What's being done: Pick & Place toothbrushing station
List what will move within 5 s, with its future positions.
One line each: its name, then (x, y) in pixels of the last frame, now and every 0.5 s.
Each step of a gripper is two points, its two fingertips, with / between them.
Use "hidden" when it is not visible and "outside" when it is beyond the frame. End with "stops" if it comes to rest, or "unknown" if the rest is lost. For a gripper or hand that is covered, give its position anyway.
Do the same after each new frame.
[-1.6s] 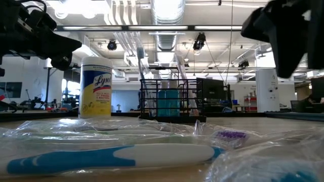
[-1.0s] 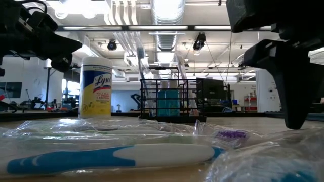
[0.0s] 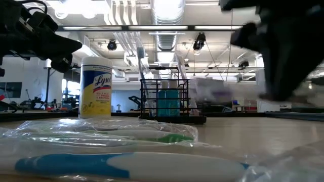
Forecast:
wrapped purple toothbrush: (268, 94) (229, 47) (198, 20) (194, 35) (190, 66) (190, 76) (191, 78) stops
robot's left gripper: (80, 52)/(79, 51) (75, 40)/(74, 39) (77, 41)/(76, 40) (78, 45)/(77, 43) (79, 48)/(78, 47) (79, 50)/(78, 49) (79, 50)/(78, 49) stops
robot's right gripper: (275, 103)/(274, 102) outside outside (191, 32)/(191, 32) (187, 61)/(187, 61) (187, 70)/(187, 71) (187, 76)/(188, 76) (186, 69)/(189, 71) (210, 25)/(210, 31) (243, 20)/(243, 20) (260, 14)/(260, 14)

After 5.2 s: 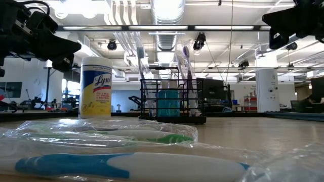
wrapped green toothbrush: (58, 140) (58, 140) (58, 140) (58, 140) (58, 140) (58, 140) (58, 140) (58, 140) (54, 124) (50, 55) (68, 27)
robot's left gripper: (79, 53)/(78, 52) (79, 53)/(78, 53) (79, 53)/(78, 52) (65, 19)/(64, 19) (55, 17)/(47, 10) (16, 46)/outside outside outside outside outside (52, 20)/(52, 20)
robot's right gripper: (263, 18)/(263, 18) (263, 37)/(263, 37) (263, 38)/(263, 38) (262, 38)/(262, 38) (261, 42)/(261, 42) (261, 42)/(261, 42) (261, 47)/(261, 47) stops

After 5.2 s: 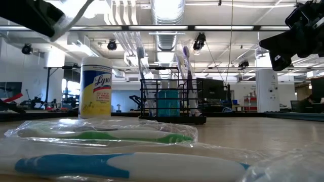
wrapped green toothbrush: (74, 18) (99, 20) (128, 19) (151, 20) (155, 26) (156, 26) (158, 26) (162, 21) hidden hidden (250, 4)
robot's left gripper: (55, 31)/(55, 31) (70, 37)/(69, 37) (92, 23)/(92, 23) (112, 25)/(112, 26) (117, 27)/(117, 27) (118, 27)/(118, 27) (118, 27)/(118, 27) (114, 14)/(112, 16) outside outside outside
robot's right gripper: (260, 44)/(260, 44) (255, 46)/(255, 46) (235, 23)/(235, 23) (202, 3)/(202, 3) (180, 20)/(180, 24) (180, 26)/(180, 28) (180, 29)/(180, 30) (187, 22)/(187, 22) (207, 13)/(207, 13) outside outside

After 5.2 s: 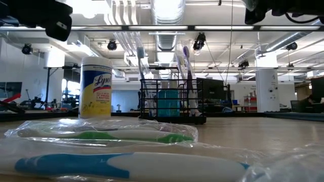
wrapped green toothbrush: (250, 4) (247, 2) hidden hidden hidden hidden hidden hidden hidden (113, 11) (98, 21)
robot's left gripper: (71, 6)/(70, 6) (78, 17)/(78, 17) (85, 8)/(85, 8) outside outside outside outside outside outside outside outside

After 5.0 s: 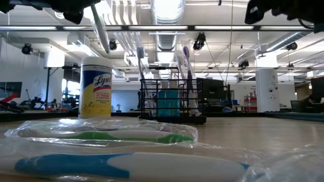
wrapped green toothbrush: (98, 21) (93, 27) (113, 26) (135, 35) (143, 52) (146, 62) (149, 72) (146, 78) stops
robot's left gripper: outside (88, 3)/(87, 2) (108, 4)/(107, 3) (138, 18)/(138, 18) (151, 45)/(151, 45) (156, 59)/(156, 59) (155, 61)/(155, 58) (152, 41)/(151, 31) (99, 5)/(96, 0) (74, 26)/(74, 26) (69, 35)/(69, 35)
robot's right gripper: outside (249, 2)/(249, 2) (243, 5)/(243, 5) (243, 7)/(243, 7) (243, 7)/(243, 7) (243, 7)/(243, 7) (243, 7)/(243, 7) (243, 8)/(243, 8) (243, 9)/(243, 9) (243, 5)/(243, 5) (238, 11)/(238, 11)

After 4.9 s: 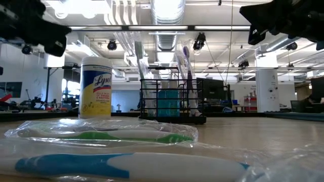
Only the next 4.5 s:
robot's left gripper: (69, 32)/(68, 32) (72, 44)/(72, 44) (77, 47)/(76, 46) (79, 47)/(79, 46) (80, 49)/(80, 48) (80, 49)/(80, 49) (80, 49)/(79, 49) (78, 48)/(77, 47) stops
robot's right gripper: (240, 9)/(240, 9) (233, 21)/(233, 21) (205, 28)/(205, 28) (168, 36)/(168, 36) (126, 65)/(126, 65) (107, 74)/(114, 81) (113, 105)/(120, 110) (116, 144)/(126, 140) (95, 83)/(107, 90) (99, 131)/(110, 130)

